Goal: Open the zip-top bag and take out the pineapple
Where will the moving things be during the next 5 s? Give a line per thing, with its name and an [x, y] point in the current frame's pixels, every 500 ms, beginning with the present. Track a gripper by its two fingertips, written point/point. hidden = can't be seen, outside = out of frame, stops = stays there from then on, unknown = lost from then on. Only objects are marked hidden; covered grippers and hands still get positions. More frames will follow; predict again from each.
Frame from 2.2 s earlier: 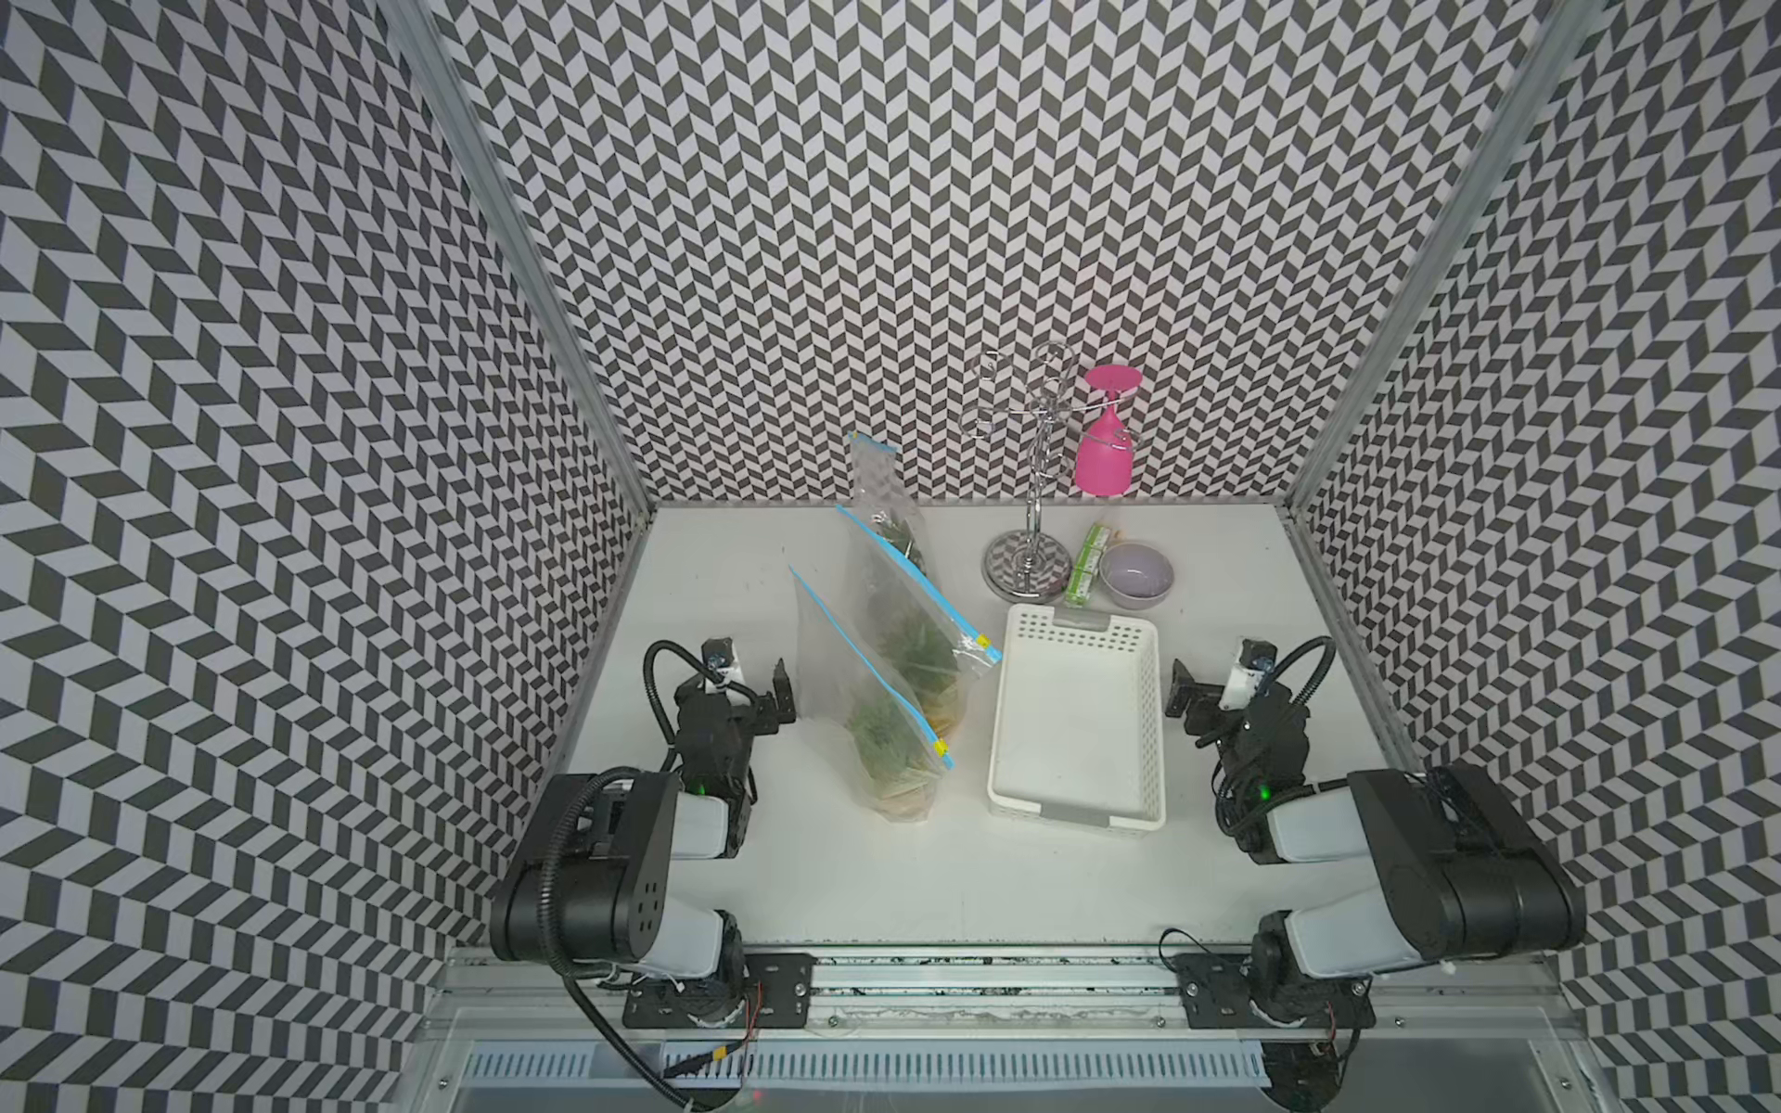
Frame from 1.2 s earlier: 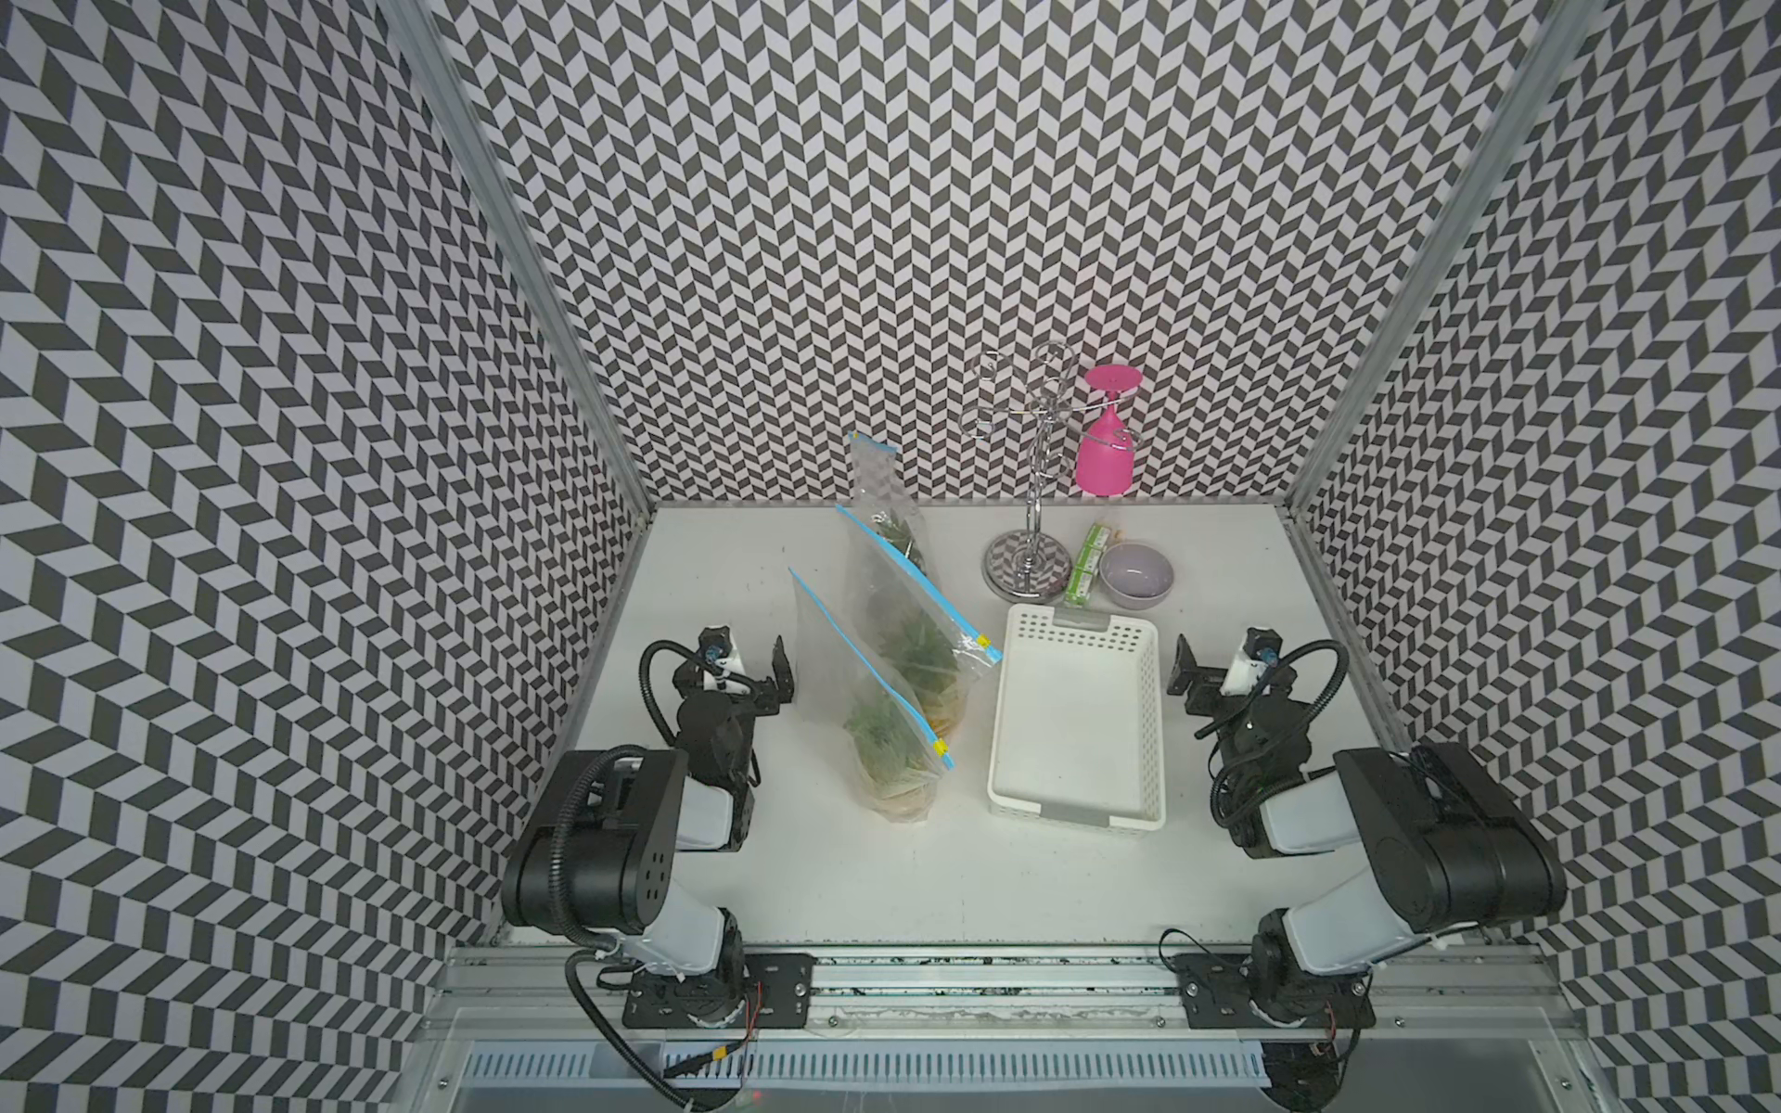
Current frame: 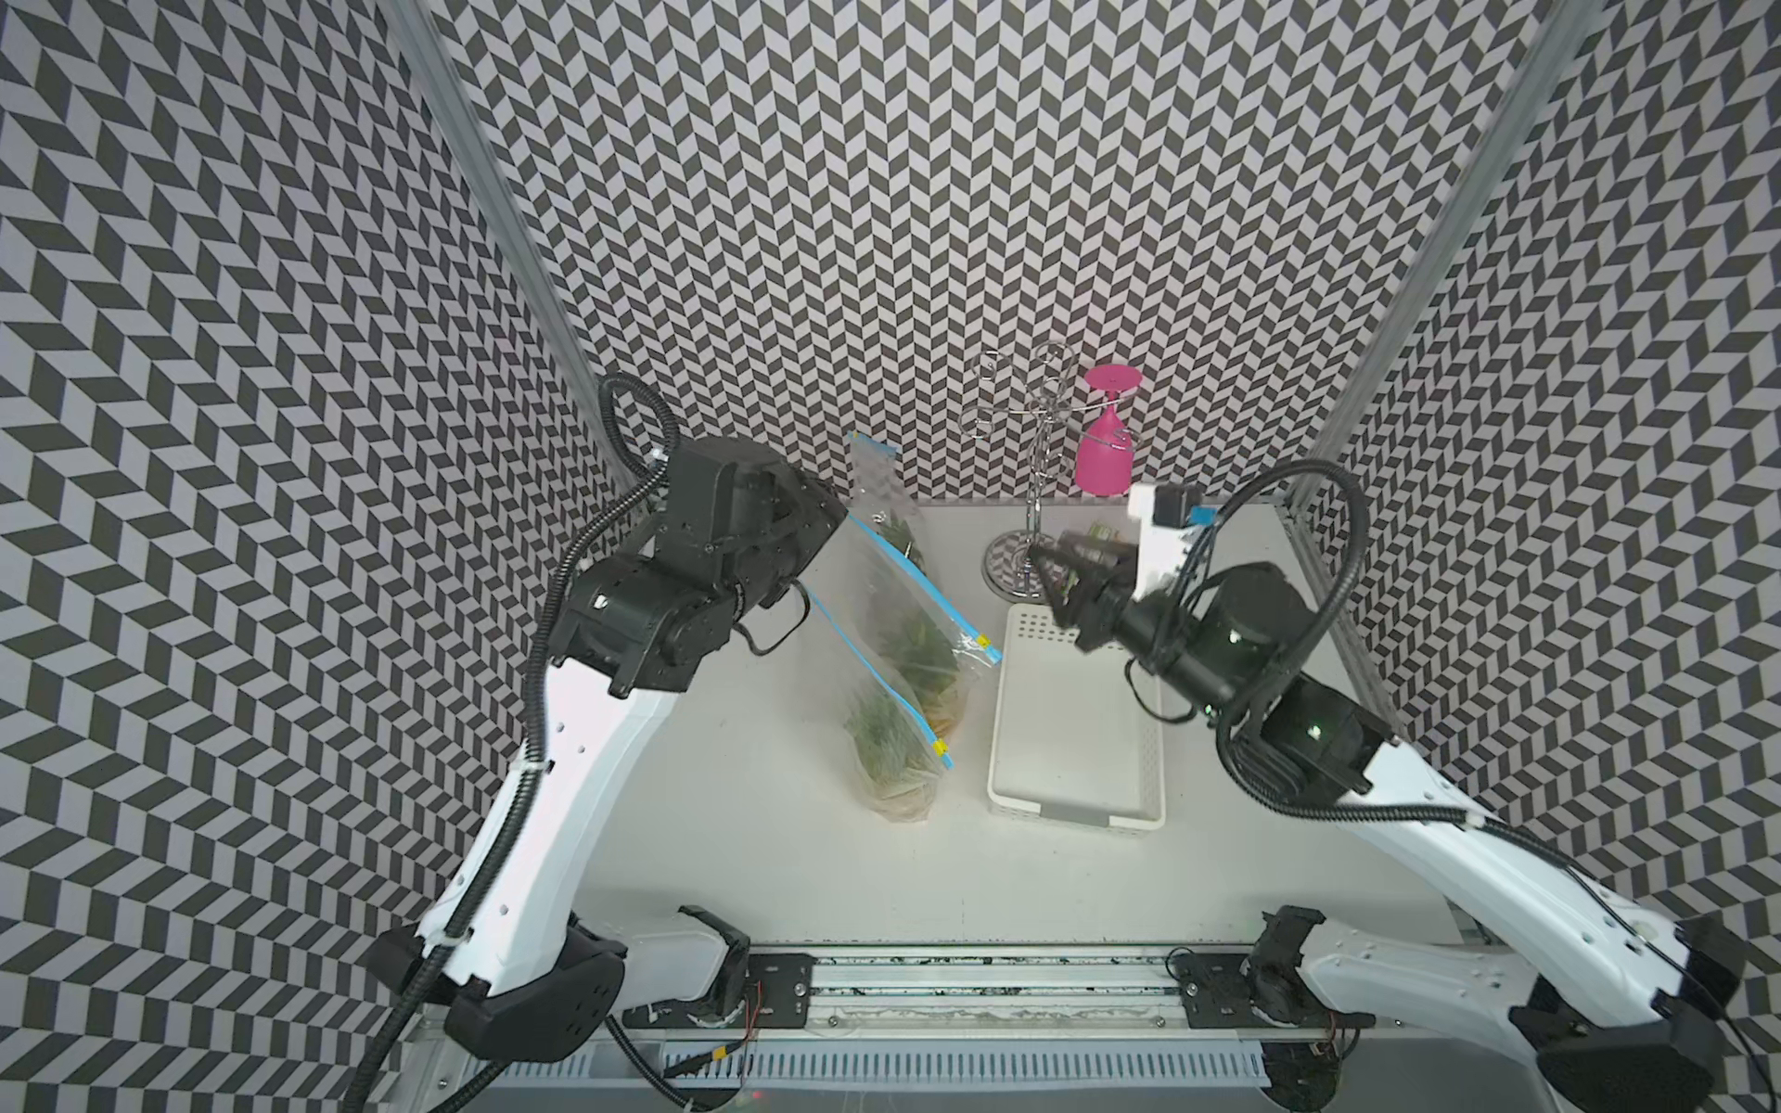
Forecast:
robot's left gripper: [793, 537]/[830, 487] [901, 659]/[960, 624] [871, 668]/[923, 630] [876, 671]/[923, 634] [885, 701]/[935, 660] [887, 742]/[928, 694] [906, 739]/[932, 706] [916, 733]/[928, 718] [923, 731]/[928, 725] stops
robot's right gripper: [1035, 544]/[1064, 535] [957, 830]/[972, 788] [934, 792]/[944, 773] [935, 759]/[940, 753] [938, 741]/[939, 739] [934, 736]/[935, 734] [923, 735]/[925, 733] [918, 731]/[920, 729] [919, 729]/[921, 727] [920, 750]/[921, 748] [925, 758]/[927, 756]

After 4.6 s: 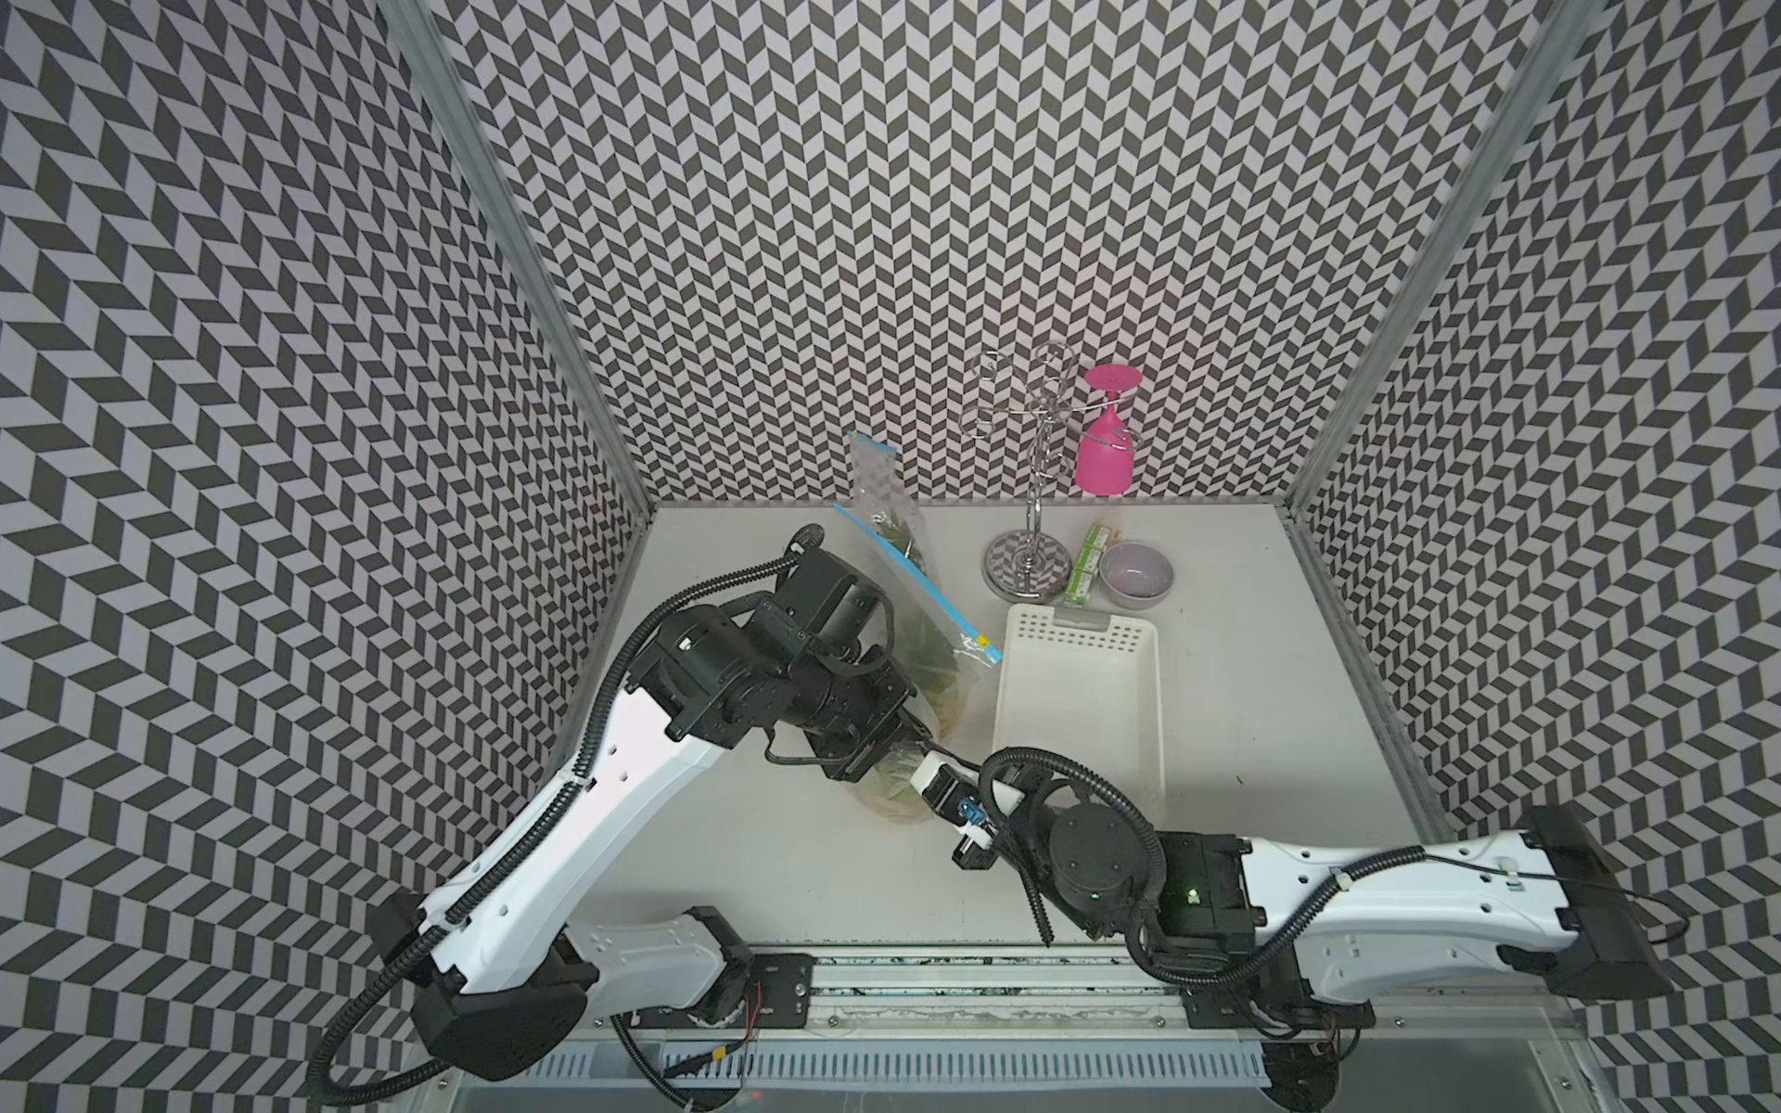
robot's left gripper: [925, 738]/[927, 736] [911, 719]/[913, 717] [910, 695]/[911, 693] [920, 703]/[922, 701] [923, 702]/[924, 699] [925, 706]/[926, 703] [916, 705]/[918, 703] [906, 683]/[911, 678] stops
robot's right gripper: [922, 752]/[924, 750] [923, 763]/[925, 761] [922, 747]/[950, 711] [917, 724]/[930, 706] [920, 710]/[927, 701] [931, 713]/[932, 710] [934, 730]/[935, 728] [930, 726]/[945, 706] [919, 699]/[933, 680] [915, 697]/[916, 695] [915, 696]/[916, 694]

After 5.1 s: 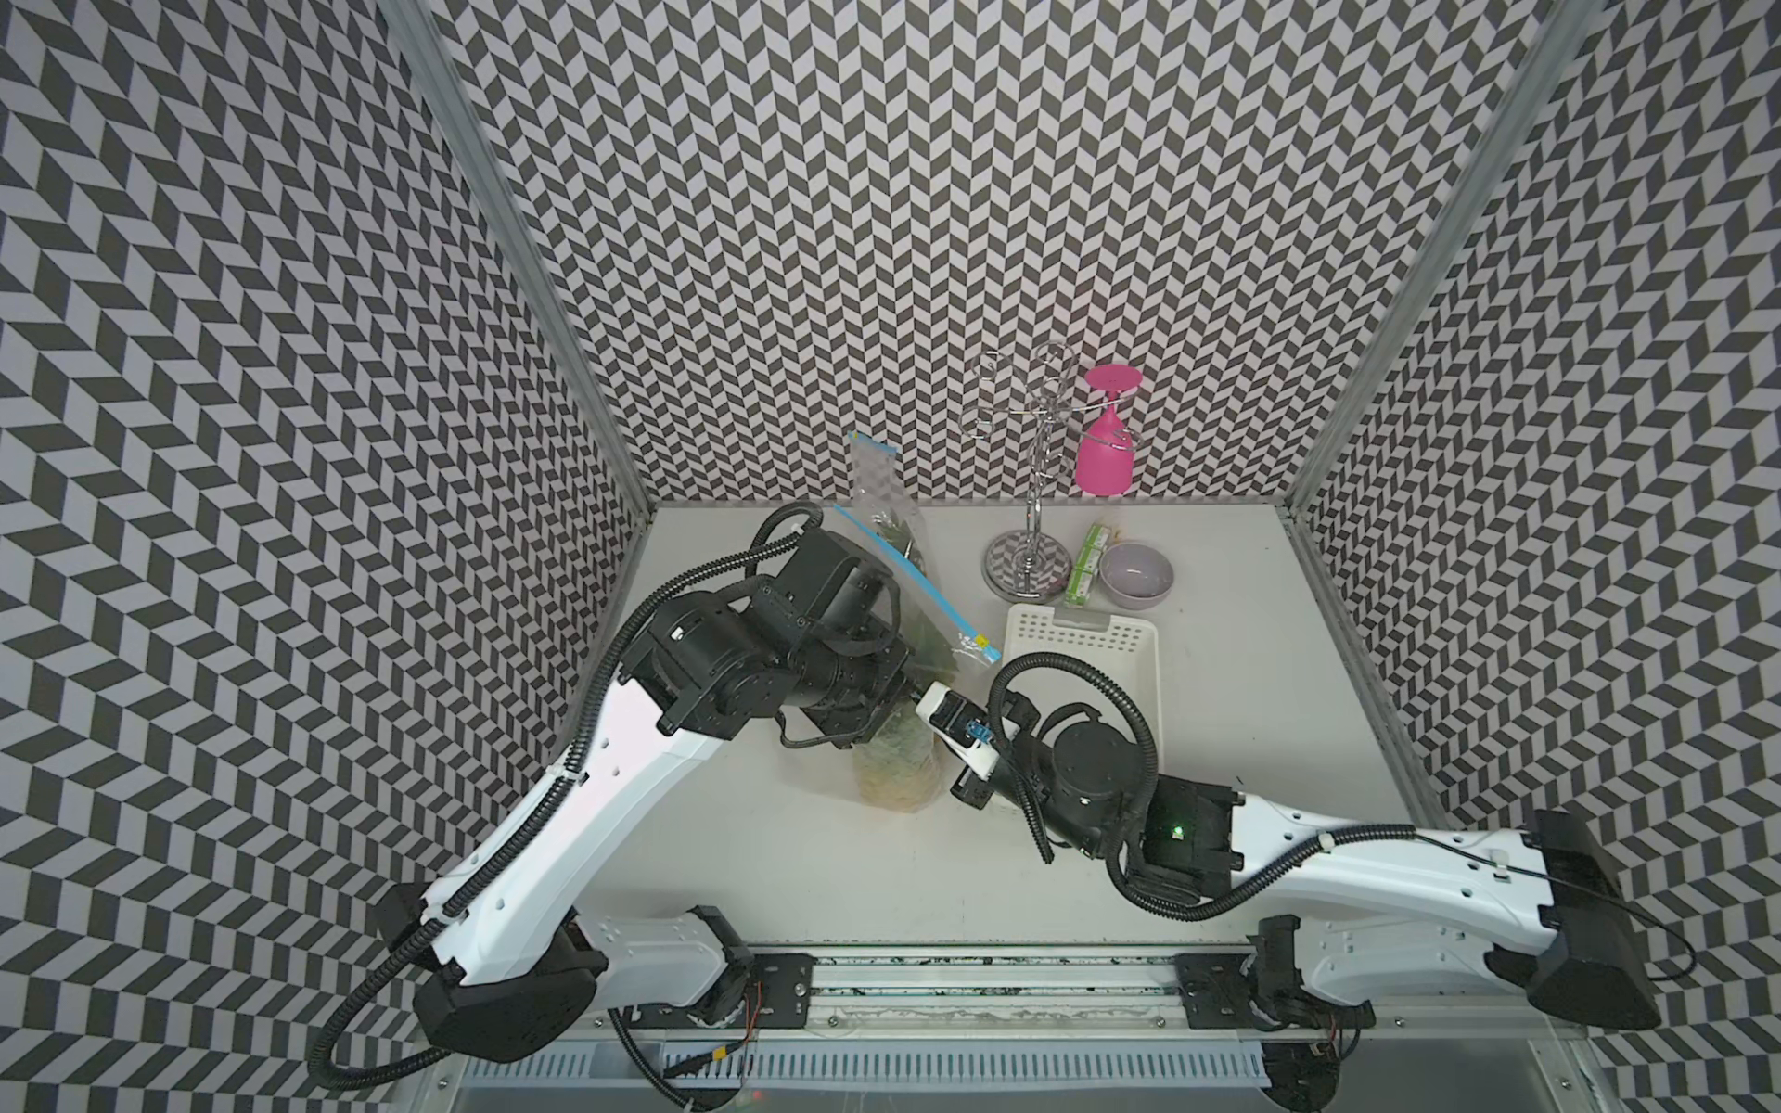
clear zip-top bag: [857, 704] [857, 708] [857, 712] [853, 710] [825, 692] [818, 687] [818, 687] [823, 689] [826, 692] [832, 693] [844, 693]
pineapple: [896, 751] [896, 751] [896, 751] [894, 751] [853, 727] [843, 721] [843, 721] [843, 721] [849, 723] stops
robot's left gripper: [912, 694]/[918, 685] [916, 706]/[919, 701] [883, 689]/[886, 685] [819, 648]/[821, 645] [760, 613]/[763, 609] [769, 615]/[771, 612] [772, 616]/[774, 612] [758, 607]/[762, 601] [724, 591]/[729, 584] [737, 579]/[739, 575] [772, 599]/[774, 595]
robot's right gripper: [915, 700]/[916, 698] [922, 719]/[924, 716] [927, 722]/[928, 720] [929, 721]/[931, 719] [941, 715]/[943, 713] [873, 700]/[891, 668] [871, 681]/[876, 670] [888, 685]/[889, 683] [897, 692]/[898, 689] [888, 690]/[889, 688] [871, 678]/[889, 650]

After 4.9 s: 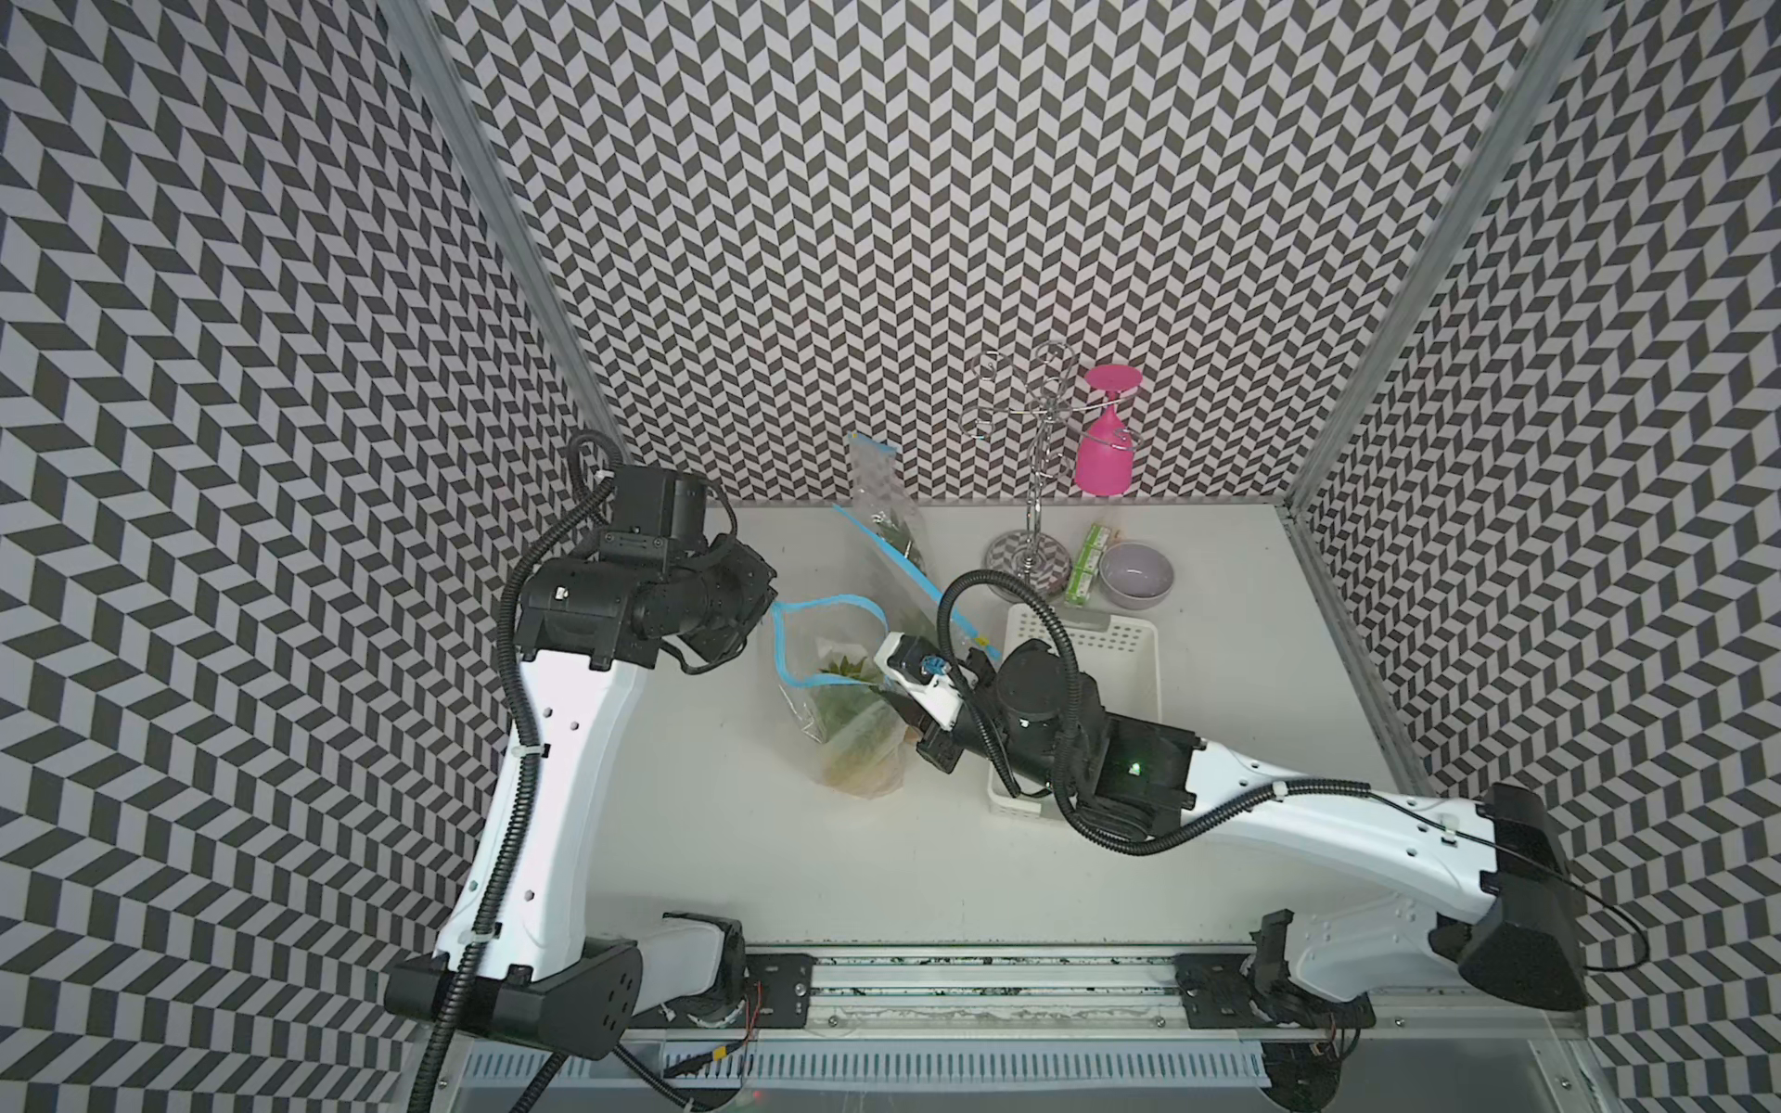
clear zip-top bag: [843, 693] [847, 695] [851, 698] [857, 712] [857, 713] [855, 715] [852, 717] [851, 720] [853, 721] [867, 707] [883, 686]
robot's left gripper: [771, 597]/[773, 593] [775, 601]/[777, 598] [781, 603]/[783, 599] [798, 643]/[801, 640] [801, 649]/[803, 645] [801, 650]/[804, 646] [807, 664]/[809, 660] [808, 667]/[810, 663] [814, 669]/[817, 665] [762, 670]/[802, 608] [733, 725]/[763, 643]
robot's right gripper: [872, 686]/[886, 663] [821, 622]/[823, 620] [841, 626]/[843, 625] [827, 682]/[852, 665] [819, 687]/[857, 665] [823, 697]/[864, 672] [818, 695]/[878, 665] [807, 700]/[876, 665] [815, 700]/[865, 673] [837, 685]/[848, 680] [867, 616]/[878, 611]

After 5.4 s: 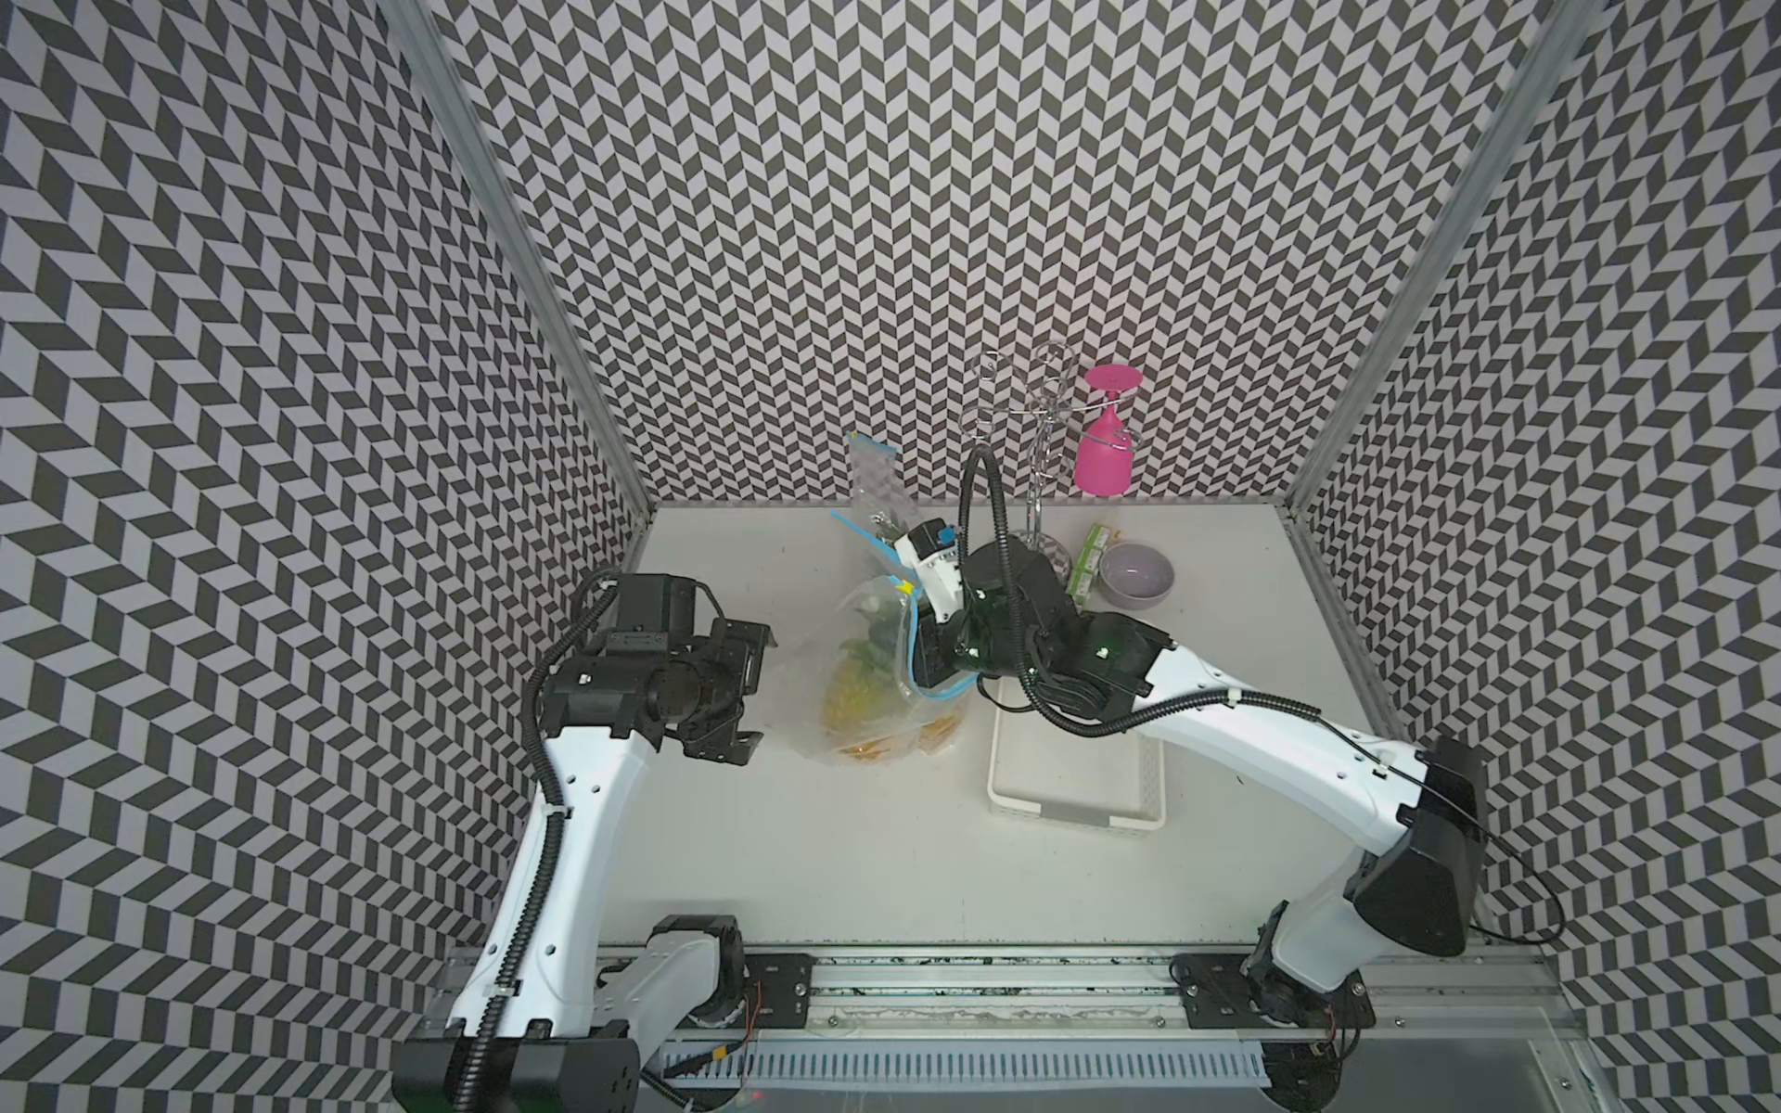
clear zip-top bag: [890, 673] [879, 668] [879, 673] [851, 782] [846, 796] [846, 794] [846, 789] [845, 784] [843, 779] [848, 768] [856, 747]
pineapple: [874, 687] [871, 693] [874, 698] [851, 782] [849, 793] [849, 788] [848, 784] [845, 781] [843, 778] [848, 763] [857, 737]
robot's left gripper: [765, 730]/[778, 647] [782, 703]/[783, 702] [776, 712]/[776, 711] [767, 782]/[768, 781] [778, 802]/[779, 801] [776, 799]/[777, 798] [776, 795]/[777, 794] [778, 793]/[779, 792] [779, 793]/[779, 792] [784, 768]/[785, 767] [796, 744]/[797, 744]
robot's right gripper: [873, 630]/[884, 625] [873, 632]/[883, 627] [883, 636]/[892, 632] [851, 757]/[858, 744] [846, 771]/[853, 757] [842, 783]/[863, 739] [843, 784]/[866, 740] [821, 767]/[851, 721] [824, 740]/[828, 734] [846, 739]/[852, 729] [852, 716]/[858, 706]

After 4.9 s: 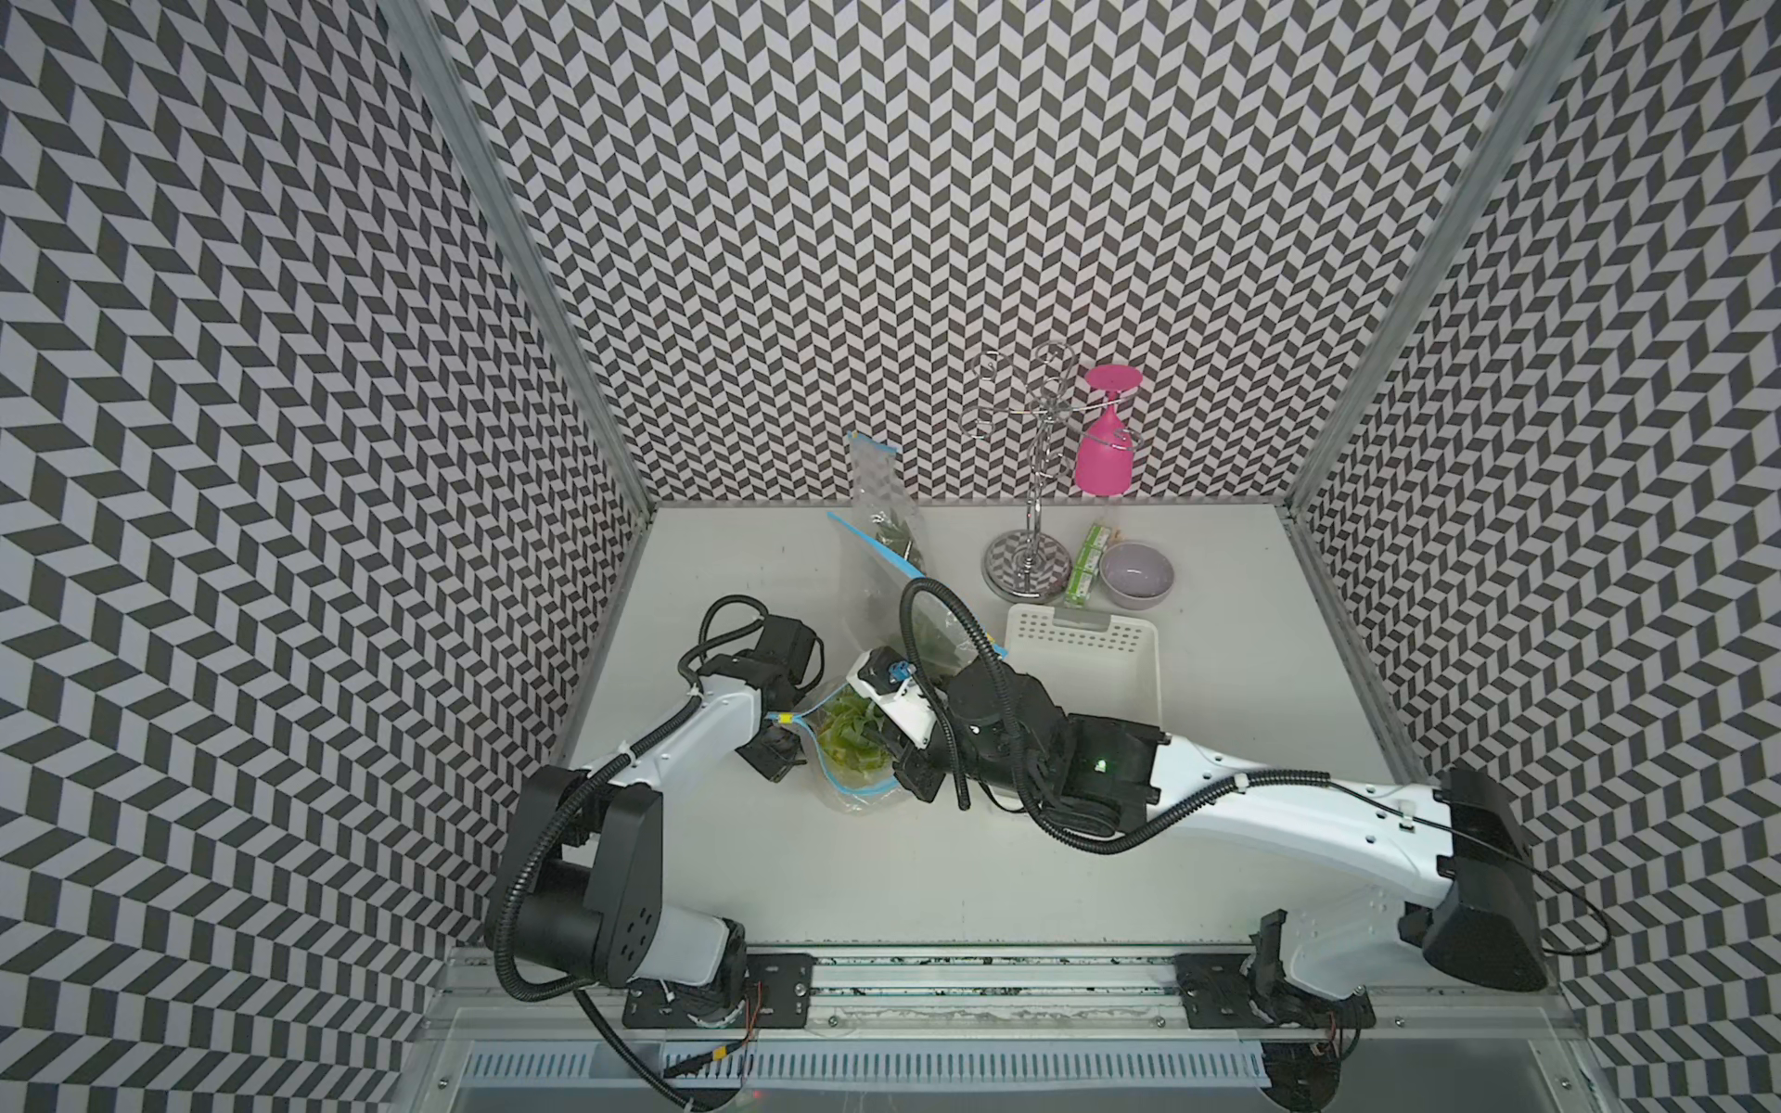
clear zip-top bag: [857, 748] [854, 743] [859, 733] [854, 683] [856, 520] [893, 486] [900, 506] [896, 515] [887, 510] [888, 487] [874, 417]
pineapple: [857, 737] [857, 735] [860, 725] [863, 675] [877, 514] [919, 491] [930, 510] [980, 506] [1019, 506] [1024, 539] [1043, 568]
robot's left gripper: [795, 751]/[795, 751] [786, 738]/[787, 738] [790, 714]/[791, 713] [765, 705]/[790, 664] [703, 603]/[729, 529] [797, 619]/[824, 576] [851, 586]/[851, 585] [772, 607]/[773, 606] [760, 570]/[761, 569] [756, 484]/[756, 483] [757, 349]/[757, 349]
robot's right gripper: [854, 723]/[860, 713] [859, 722]/[864, 711] [866, 732]/[870, 720] [865, 648]/[871, 638] [918, 452]/[926, 452] [980, 423]/[985, 429] [985, 443]/[989, 450] [1067, 432]/[1070, 438] [1090, 438]/[1094, 443] [1067, 469]/[1073, 471] [1075, 494]/[1083, 492]

